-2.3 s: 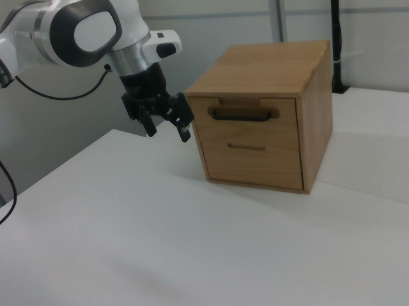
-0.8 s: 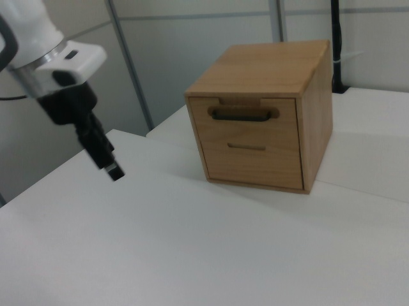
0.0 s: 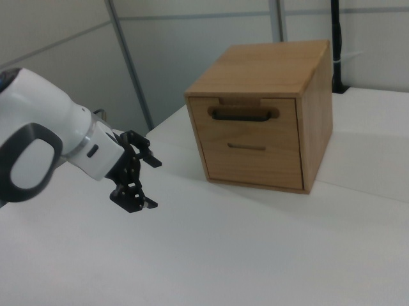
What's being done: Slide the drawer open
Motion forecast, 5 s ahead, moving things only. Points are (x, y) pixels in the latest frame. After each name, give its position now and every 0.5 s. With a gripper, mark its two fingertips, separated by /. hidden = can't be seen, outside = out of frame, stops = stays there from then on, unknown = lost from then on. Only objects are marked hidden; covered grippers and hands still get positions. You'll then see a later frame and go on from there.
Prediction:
wooden drawer with black handle: (259, 103) (259, 103) (259, 103) (259, 103) (259, 103) (259, 103) (256, 107) (250, 117) (240, 134) (231, 148) (230, 150)
gripper: (154, 205)/(158, 167) (192, 186)/(197, 149) (219, 147)/(222, 114) (233, 135)/(235, 105) (236, 125)/(237, 113) (237, 122)/(236, 116) (233, 126)/(233, 121) (222, 140)/(222, 135) (209, 158)/(210, 154) (194, 179)/(195, 174) (189, 181)/(191, 176)

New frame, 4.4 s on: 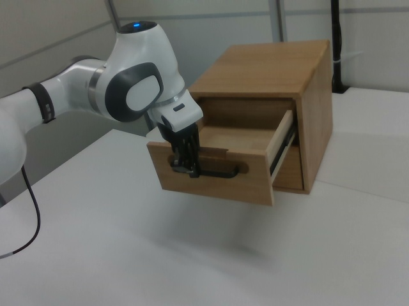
gripper: (196, 177)/(197, 173) (189, 181)/(191, 177) (190, 172)/(189, 164) (194, 163)/(180, 147) (190, 163)/(162, 154) (188, 169)/(156, 165) (188, 170)/(156, 165) (181, 168)/(149, 163) (179, 169)/(151, 161) stops

